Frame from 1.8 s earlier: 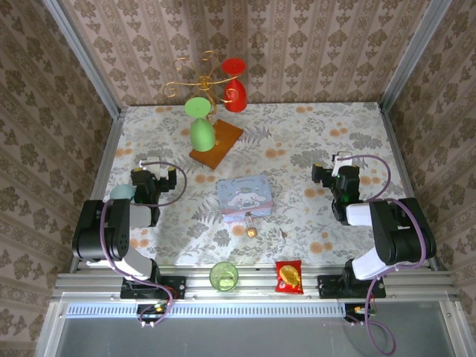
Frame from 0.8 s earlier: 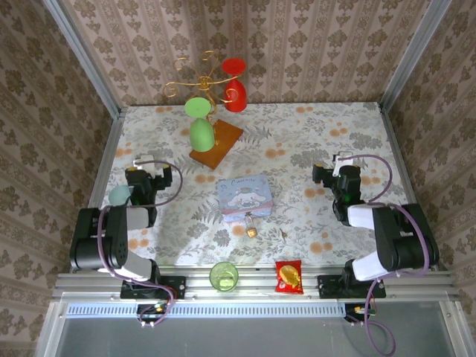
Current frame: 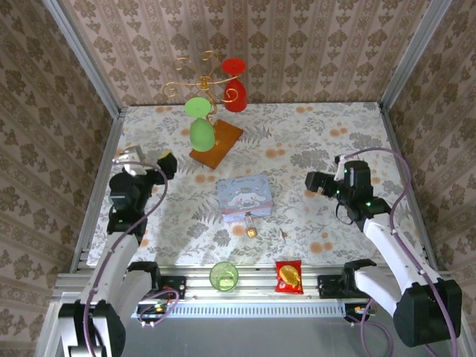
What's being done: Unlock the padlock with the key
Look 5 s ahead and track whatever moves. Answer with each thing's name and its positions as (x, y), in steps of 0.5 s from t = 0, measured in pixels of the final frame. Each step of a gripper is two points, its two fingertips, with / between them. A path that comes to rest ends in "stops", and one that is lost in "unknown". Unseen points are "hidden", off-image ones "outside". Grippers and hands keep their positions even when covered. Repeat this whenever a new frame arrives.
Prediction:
small metal key: (283, 234) hidden hidden hidden hidden hidden (263, 214) (255, 211) (254, 207) stops
robot's left gripper: (145, 155)/(170, 152) (197, 190)/(216, 194) (210, 205)/(228, 211) (207, 206)/(226, 210) (208, 205)/(226, 208) (228, 206)/(243, 212) (247, 199)/(260, 205) (248, 200)/(257, 204) (252, 203)/(252, 203) (250, 197)/(250, 197) (255, 199)/(255, 199)
robot's right gripper: (310, 176)/(333, 180) (285, 221)/(299, 220) (279, 232)/(288, 231) (282, 235)/(287, 234) (284, 234)/(284, 234) (277, 222)/(277, 222) (262, 212)/(262, 212) (257, 212)/(258, 212) (256, 212)/(256, 212) (255, 208)/(267, 201) (254, 210)/(256, 204)

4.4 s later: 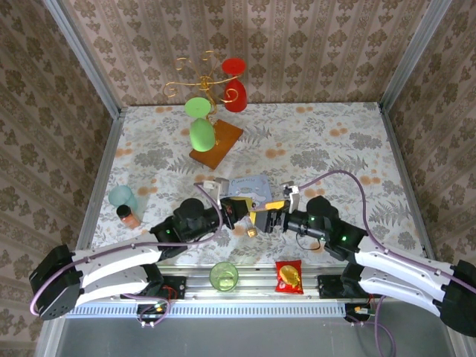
small metal key: (254, 205) (256, 205) (257, 206) (258, 206) (258, 206) (258, 207) (257, 208) (275, 221) (279, 224) (279, 225) (276, 228)
robot's left gripper: (251, 200)/(251, 200) (254, 200)/(254, 200) (255, 199)/(255, 199) (256, 199)/(256, 199) (256, 199)/(256, 199) (256, 199)/(256, 200) (245, 194)/(254, 202) (236, 213)/(255, 219) (240, 226)/(257, 229) (249, 222)/(260, 223) (254, 221)/(256, 222)
robot's right gripper: (252, 212)/(266, 206) (254, 209)/(257, 202) (258, 211)/(258, 209) (258, 210)/(259, 208) (257, 210)/(258, 206) (257, 208)/(257, 207) (260, 208)/(260, 208) (280, 221)/(280, 221) (281, 224)/(282, 224) (283, 225)/(283, 225) (280, 228)/(280, 228)

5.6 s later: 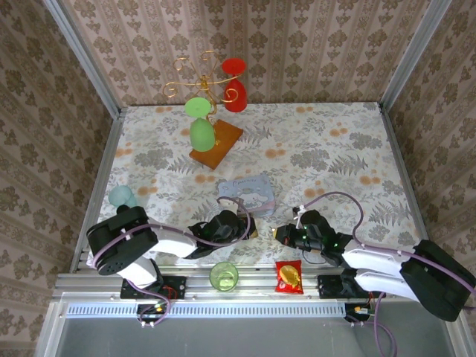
small metal key: (271, 230) (269, 231) (267, 232) (264, 233) (262, 235) (260, 234) (260, 230) (258, 230) (258, 229) (260, 226) (261, 225)
brass padlock: (254, 230) hidden hidden (256, 226) (255, 223) (254, 221) (253, 220) (253, 219) (253, 218) (256, 218) (258, 220)
robot's left gripper: (252, 221)/(254, 221) (252, 224)/(257, 224) (257, 224)/(258, 224) (254, 222)/(254, 222) (254, 217)/(255, 217) (253, 216)/(253, 216) (252, 216)/(253, 215) (251, 214)/(251, 214) (252, 214)/(252, 214) (255, 212)/(256, 212) (256, 216)/(257, 216)
robot's right gripper: (274, 233)/(275, 233) (273, 234)/(273, 234) (272, 234)/(273, 234) (268, 238)/(268, 238) (264, 239)/(264, 239) (262, 237)/(263, 237) (263, 233)/(263, 234) (260, 233)/(260, 233) (263, 232)/(263, 232) (259, 229)/(259, 229) (265, 234)/(265, 234)

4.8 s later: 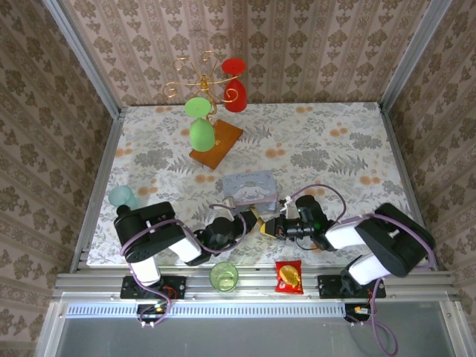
robot's left gripper: (256, 213)/(257, 213) (252, 219)/(259, 217) (254, 213)/(261, 213) (247, 211)/(254, 213) (244, 213)/(252, 215) (243, 214)/(251, 215) (243, 215)/(251, 217) (243, 215)/(251, 217) (244, 216)/(251, 218) (250, 219)/(256, 220) (250, 219)/(257, 221)
robot's right gripper: (261, 229)/(262, 229) (271, 235)/(271, 235) (275, 232)/(275, 232) (281, 240)/(282, 240) (279, 238)/(286, 237) (274, 231)/(283, 228) (273, 238)/(283, 232) (275, 237)/(277, 236) (279, 236)/(279, 236) (278, 233)/(279, 233) (282, 239)/(286, 238)

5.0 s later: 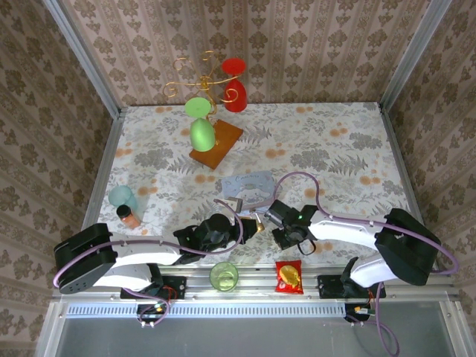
small metal key: hidden hidden hidden hidden hidden hidden hidden hidden (269, 222) (266, 220) (263, 215)
robot's left gripper: (250, 219)/(257, 221) (250, 219)/(257, 221) (250, 219)/(258, 221) (250, 219)/(257, 221) (250, 218)/(258, 220) (250, 217)/(257, 218) (250, 217)/(258, 218) (247, 212)/(254, 214) (258, 204)/(267, 209) (265, 204)/(270, 208) (253, 205)/(260, 207)
robot's right gripper: (282, 240)/(287, 238) (281, 234)/(293, 233) (275, 235)/(287, 235) (280, 234)/(284, 233) (280, 236)/(287, 233) (282, 235)/(293, 234) (280, 236)/(287, 235) (282, 232)/(282, 232) (273, 224)/(274, 224) (265, 219)/(265, 219) (271, 216)/(271, 216)

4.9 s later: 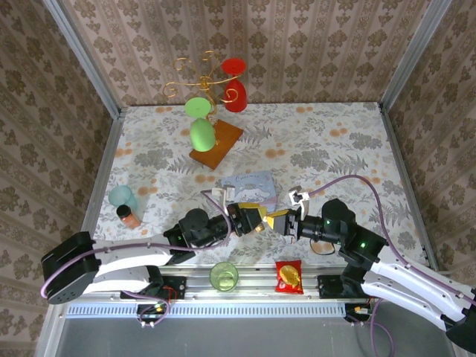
small metal key: (263, 217) (261, 206) (262, 202) (261, 202) hidden hidden (254, 205) (260, 208) stops
robot's left gripper: (259, 205)/(265, 209) (251, 208)/(259, 206) (257, 206)/(263, 204) (256, 202)/(260, 200) (252, 208)/(256, 206) (252, 208)/(252, 208) (251, 202)/(251, 202) (260, 198)/(260, 198) (261, 198)/(261, 198) stops
robot's right gripper: (268, 217)/(268, 217) (272, 213)/(272, 212) (267, 215)/(267, 214) (263, 213)/(263, 213) (258, 214)/(258, 214) (254, 218)/(254, 217) (266, 207)/(280, 198) (260, 213)/(263, 208) stops

